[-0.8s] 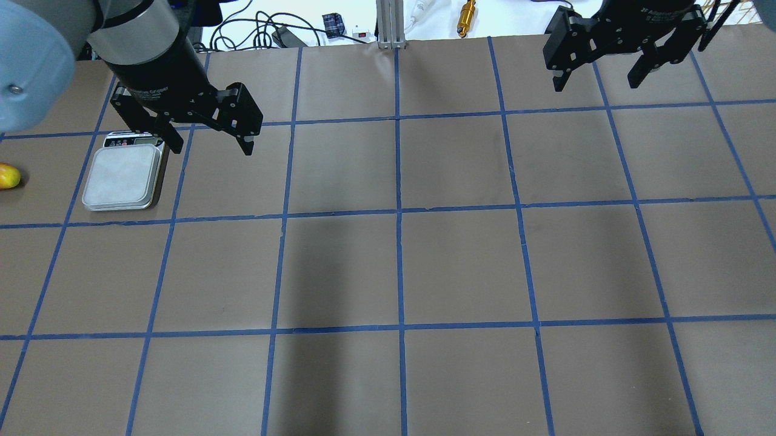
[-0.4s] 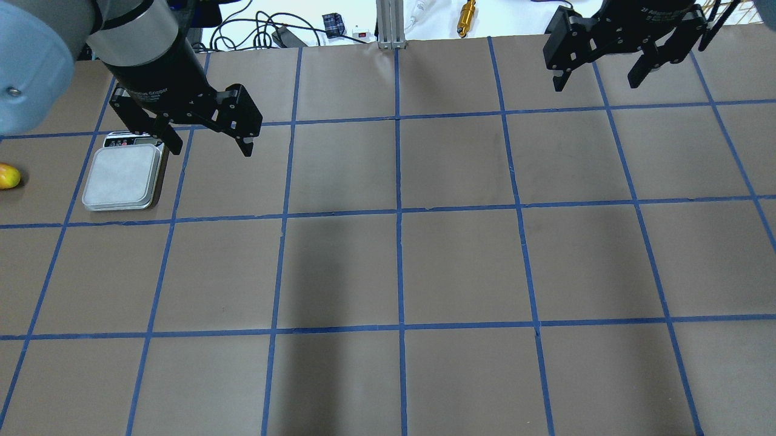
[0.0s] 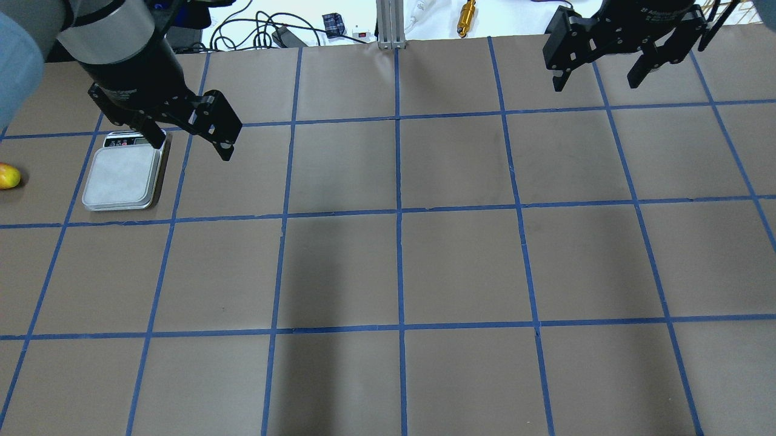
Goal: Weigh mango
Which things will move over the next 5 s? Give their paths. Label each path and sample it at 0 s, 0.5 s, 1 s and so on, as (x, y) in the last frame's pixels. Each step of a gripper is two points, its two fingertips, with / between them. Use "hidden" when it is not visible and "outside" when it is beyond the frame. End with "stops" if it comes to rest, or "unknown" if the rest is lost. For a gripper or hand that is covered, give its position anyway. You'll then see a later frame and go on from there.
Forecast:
robot's left gripper: (162, 144)/(224, 154) (65, 140)/(118, 163) outside outside outside outside outside outside outside (2, 167)/outside (1, 165)/outside

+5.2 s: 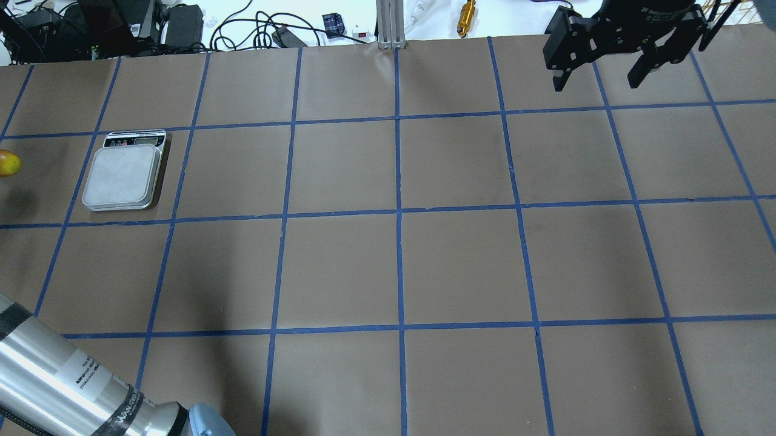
red and yellow mango: (2, 162) (11, 152) (75, 141) (99, 150) (103, 157) (107, 163) stops
robot's left gripper: (4, 159)/outside (33, 145)/(27, 170) (82, 140)/(79, 164) (109, 153)/(107, 177) (114, 158)/(112, 183) (97, 139)/(97, 174) (62, 128)/(65, 166) (13, 126)/(25, 167) (8, 123)/(36, 158) (82, 116)/(131, 137) (159, 129)/(220, 134)

